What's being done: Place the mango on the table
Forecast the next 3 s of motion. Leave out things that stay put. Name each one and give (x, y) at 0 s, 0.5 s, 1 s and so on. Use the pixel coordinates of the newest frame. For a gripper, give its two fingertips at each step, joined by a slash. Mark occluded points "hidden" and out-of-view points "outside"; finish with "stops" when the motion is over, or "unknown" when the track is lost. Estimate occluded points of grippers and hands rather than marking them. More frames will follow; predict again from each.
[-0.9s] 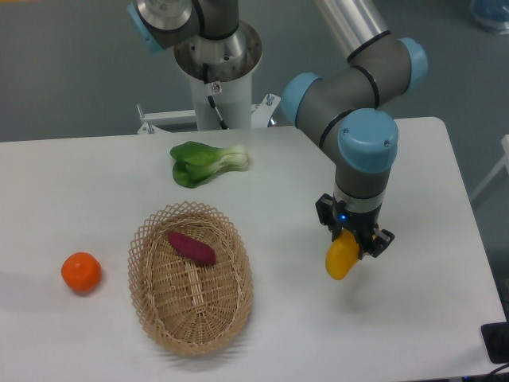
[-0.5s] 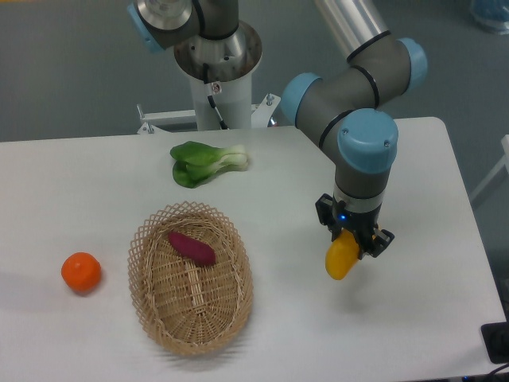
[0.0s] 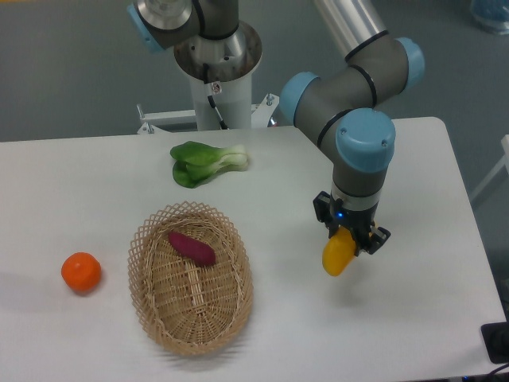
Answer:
yellow mango: (344, 247) (328, 231) (305, 210) (290, 200) stops
gripper: (356, 252)/(340, 242) (334, 234)/(321, 224) (305, 211)/(294, 201) (292, 203)/(278, 187) (298, 210)/(272, 182) (326, 226)/(297, 198) (353, 250)/(321, 220)

